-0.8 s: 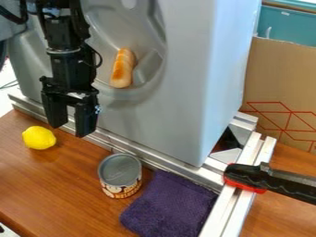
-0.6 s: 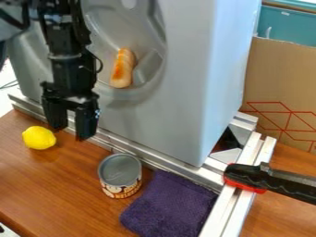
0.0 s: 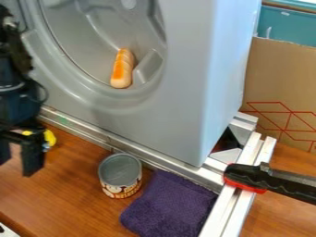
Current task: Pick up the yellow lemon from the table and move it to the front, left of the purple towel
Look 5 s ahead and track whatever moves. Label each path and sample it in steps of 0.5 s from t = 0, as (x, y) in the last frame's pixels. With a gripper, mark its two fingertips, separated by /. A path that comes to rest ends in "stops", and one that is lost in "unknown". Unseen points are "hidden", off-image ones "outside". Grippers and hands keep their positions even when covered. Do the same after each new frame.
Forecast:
yellow lemon: (39, 138) (39, 138) (39, 138) (39, 138) (39, 138) (40, 137) (40, 137) (41, 139) (52, 153) (66, 169) (71, 186)
black robot gripper: (1, 163)/(32, 174) (0, 153)/(15, 153) (0, 142)/(26, 134) (4, 138)/(34, 125) (11, 141)/(40, 123) (19, 145)/(45, 126) (27, 150)/(50, 129) (32, 154)/(56, 135) (41, 164)/(68, 154) (52, 176)/(82, 175) (56, 190)/(88, 194)

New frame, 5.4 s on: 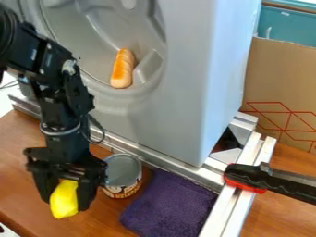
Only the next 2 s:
yellow lemon: (65, 198) (69, 218) (69, 228) stops
black robot gripper: (49, 202)/(83, 209) (57, 217)/(84, 230) (58, 225)/(84, 235) (58, 225)/(88, 235) (56, 222)/(90, 235)

